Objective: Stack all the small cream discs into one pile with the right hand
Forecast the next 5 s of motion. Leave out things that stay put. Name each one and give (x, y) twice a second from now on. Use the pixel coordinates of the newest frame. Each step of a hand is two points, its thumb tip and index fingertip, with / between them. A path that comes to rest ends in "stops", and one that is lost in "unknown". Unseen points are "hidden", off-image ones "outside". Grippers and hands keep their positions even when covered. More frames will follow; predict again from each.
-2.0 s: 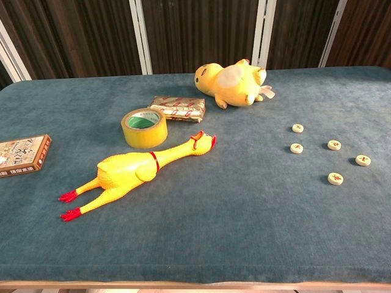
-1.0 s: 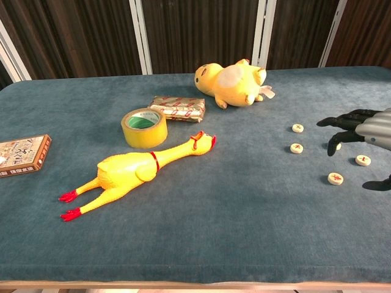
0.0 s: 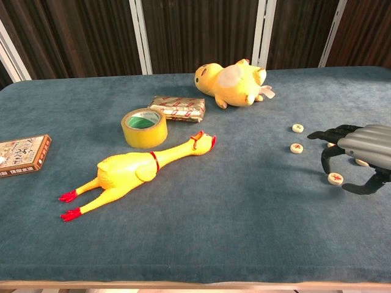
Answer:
cream disc with red character: (335, 179) (338, 179) (353, 142) (367, 150) (368, 153) (367, 155) stops
right robot hand: (343, 186)/(328, 173) (343, 185)/(334, 174) (357, 147)/(349, 136) (370, 155)/(362, 144) (371, 158)/(363, 148) (371, 160)/(362, 150) (372, 158)/(353, 137) (360, 142)/(341, 122) (341, 147)/(331, 136) (340, 152)/(332, 141) (343, 150)/(336, 139)

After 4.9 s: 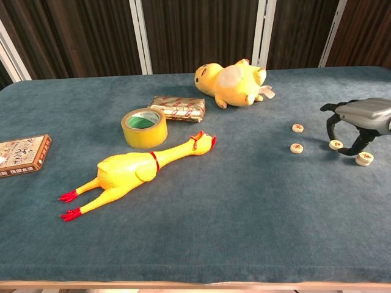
cream disc with red character: (336, 145) (354, 142) (374, 149) (371, 152) stops
cream disc with red character: (296, 148) (296, 148) (296, 148) (296, 148) (296, 148) (296, 148) (296, 148) (296, 148) (298, 149) (295, 144) (344, 141)
right robot hand: (339, 150)/(332, 140) (358, 148)/(350, 137) (378, 155)/(370, 144) (375, 156)/(365, 145) (375, 153)/(360, 138) (345, 138)/(330, 122) (312, 145)/(302, 133) (302, 152)/(295, 142) (300, 153)/(294, 144) (298, 149)/(292, 139) (348, 146)/(340, 135)

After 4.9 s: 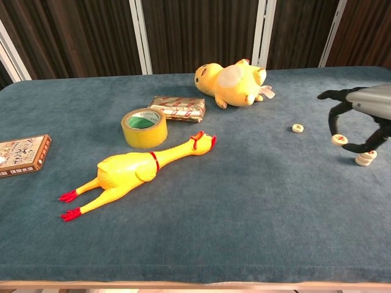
cream disc with red character: (339, 140) (362, 143) (374, 147) (371, 150) stops
cream disc with red character: (298, 128) (298, 128) (298, 128) (298, 128) (298, 128) (298, 128) (298, 129) (299, 129) (298, 127) (303, 125) (350, 135)
right robot hand: (343, 146)/(335, 134) (366, 148)/(358, 137) (379, 150)/(368, 138) (370, 136)/(355, 120) (344, 117)/(333, 101) (307, 129)/(301, 117) (297, 134)/(293, 125) (298, 135)/(295, 126) (298, 131)/(295, 122) (304, 129)/(300, 119) (353, 141)/(344, 130)

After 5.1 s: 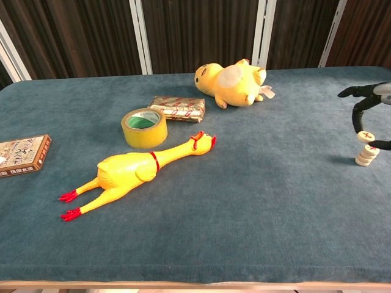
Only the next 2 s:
cream disc with red character: (366, 137) (389, 140) (383, 141) (374, 145) (373, 146)
right robot hand: (369, 143)/(359, 132) (390, 146)/(384, 135) (386, 147)/(378, 136) (377, 150)/(362, 136) (384, 129)/(359, 91)

